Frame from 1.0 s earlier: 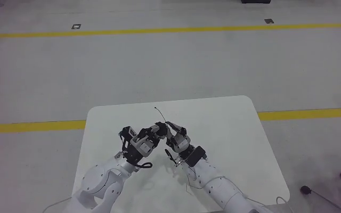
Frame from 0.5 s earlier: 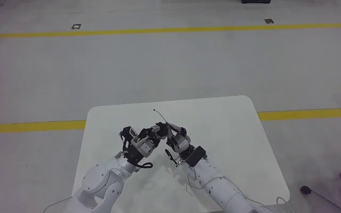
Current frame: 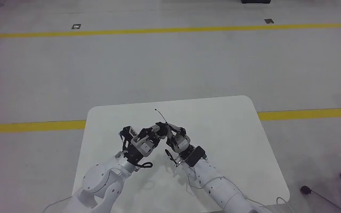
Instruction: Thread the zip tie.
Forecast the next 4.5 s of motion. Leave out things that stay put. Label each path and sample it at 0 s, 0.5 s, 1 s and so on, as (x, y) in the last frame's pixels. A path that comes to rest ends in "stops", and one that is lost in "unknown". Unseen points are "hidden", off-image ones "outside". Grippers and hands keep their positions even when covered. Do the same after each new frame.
black zip tie: (163, 117) (165, 117) (164, 119) (163, 120) (162, 120) (157, 119) (156, 122) (156, 120) (160, 119) (161, 119)
black zip tie: (159, 129) (158, 127) (157, 123) (156, 120) (154, 119) (149, 119) (148, 122) (145, 120) stops
robot's left gripper: (160, 127) (160, 126) (159, 122) (157, 118) (155, 117) (149, 119) (148, 120) (142, 117) (146, 117) (147, 117)
robot's right gripper: (170, 127) (169, 128) (167, 130) (166, 131) (168, 130) (190, 125) (193, 124) (204, 124) (210, 122) (219, 123)

